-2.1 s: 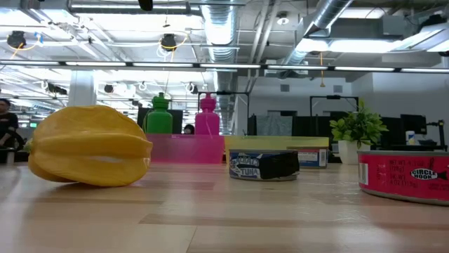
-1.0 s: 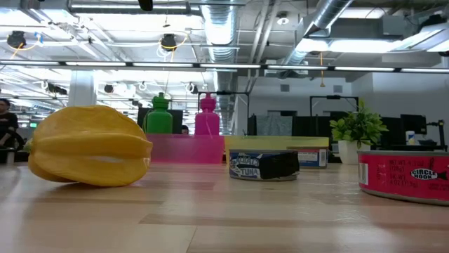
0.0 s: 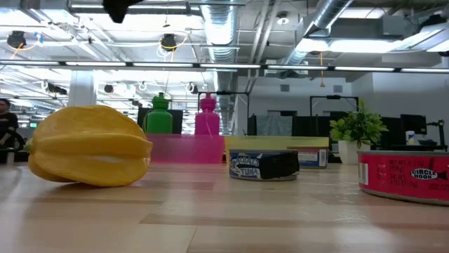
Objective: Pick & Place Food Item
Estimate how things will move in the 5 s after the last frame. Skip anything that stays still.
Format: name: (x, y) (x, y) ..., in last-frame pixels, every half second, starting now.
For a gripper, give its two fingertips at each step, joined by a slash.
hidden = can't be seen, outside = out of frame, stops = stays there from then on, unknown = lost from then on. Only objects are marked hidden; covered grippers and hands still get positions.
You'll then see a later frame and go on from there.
yellow starfruit: (90, 146) (90, 146) (90, 146) (90, 146) (102, 146) (113, 147) (126, 103) hidden hidden hidden hidden
robot's left gripper: outside (127, 67)/(99, 37) (132, 90)/(111, 65) (115, 107)/(98, 94) (104, 128)/(90, 122) (105, 134)/(101, 132) (116, 88)/(116, 88) outside outside outside outside
robot's right gripper: outside outside outside outside outside/(445, 19) outside/(437, 21) outside/(429, 17) outside/(416, 12) outside/(398, 2) outside outside

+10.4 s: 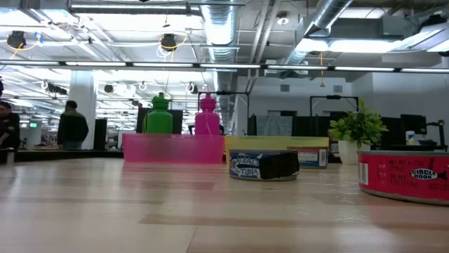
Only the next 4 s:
blue tuna can with black tape: (264, 165) (264, 165) (264, 165) (264, 165) (264, 165) (263, 165) (258, 164) (249, 158) (224, 144)
robot's left gripper: outside outside outside (246, 71)/(238, 36) (248, 132)/(250, 117) (236, 154)/(243, 145) (221, 169)/(231, 161) (205, 177)/(209, 173) (198, 182)/(198, 181)
robot's right gripper: outside outside outside outside outside outside/(447, 7) (304, 24)/(327, 44) (300, 81)/(327, 93) (279, 76)/(309, 93)

